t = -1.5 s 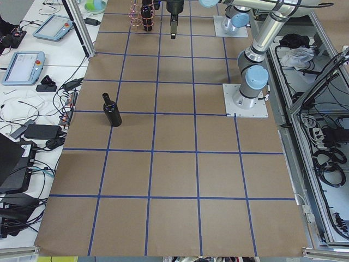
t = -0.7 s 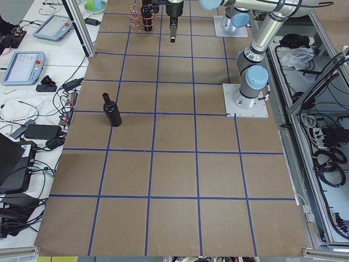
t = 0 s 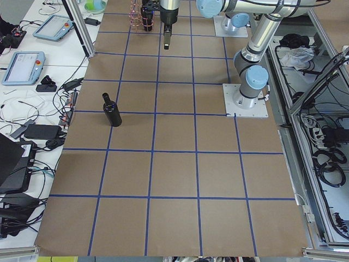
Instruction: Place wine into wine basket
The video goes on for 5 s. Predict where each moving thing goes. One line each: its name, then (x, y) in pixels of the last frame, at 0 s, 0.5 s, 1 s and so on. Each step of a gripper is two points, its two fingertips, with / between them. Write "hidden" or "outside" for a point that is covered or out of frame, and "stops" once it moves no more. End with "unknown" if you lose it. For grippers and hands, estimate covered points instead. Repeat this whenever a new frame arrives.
robot's left gripper: (165, 51)/(166, 40) (138, 78)/(141, 67) (121, 96)/(124, 84) (113, 103)/(117, 89) (106, 104)/(110, 90) (102, 104)/(107, 90) (100, 102)/(105, 89) (103, 107)/(107, 95) (103, 104)/(106, 96) (103, 103)/(105, 95) (105, 103)/(107, 97)

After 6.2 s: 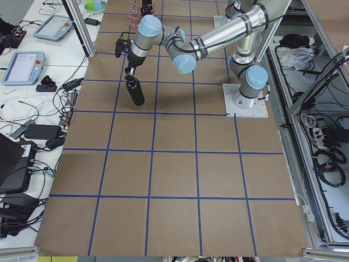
dark wine bottle: (135, 91) (145, 74) (156, 57) (159, 52) (160, 51) (161, 49) (159, 50) (159, 51) stops
robot's left gripper: (127, 79)/(127, 74) (144, 57)/(144, 52) (152, 42)/(153, 38) (158, 35)/(159, 31) (155, 36)/(155, 32) (157, 38)/(158, 34) (155, 38)/(155, 35) (155, 40)/(156, 36) (155, 41)/(156, 37) (155, 41)/(156, 37) (155, 44)/(156, 37)

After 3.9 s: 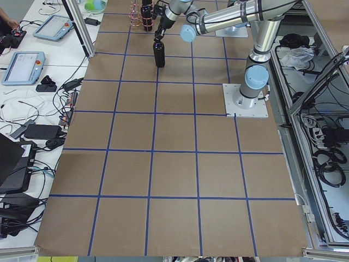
robot's left gripper: (155, 41)/(156, 37) (155, 41)/(156, 37) (155, 44)/(156, 38) (156, 44)/(157, 35) (160, 34)/(161, 25) (161, 33)/(162, 23) (163, 41)/(163, 30) (168, 41)/(168, 29) (169, 42)/(170, 31) (170, 44)/(169, 33) (170, 45)/(169, 34)
robot's right gripper: outside outside outside outside outside outside (162, 7)/outside (160, 22)/(162, 14) (160, 35)/(161, 26) (160, 38)/(161, 30) (160, 41)/(161, 33)

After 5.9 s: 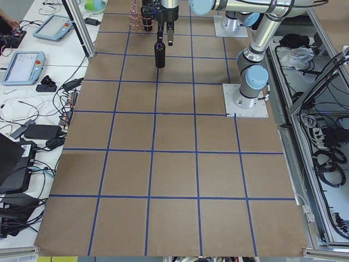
dark wine bottle: (160, 53) (161, 44) (161, 36) (162, 26) (160, 11) (153, 4) (148, 1) (147, 2) (147, 2) (147, 5) (147, 9)
robot's right gripper: (161, 41)/(161, 37) (161, 42)/(162, 39) (163, 34)/(163, 31) (163, 11)/(163, 9) outside outside outside outside outside outside outside

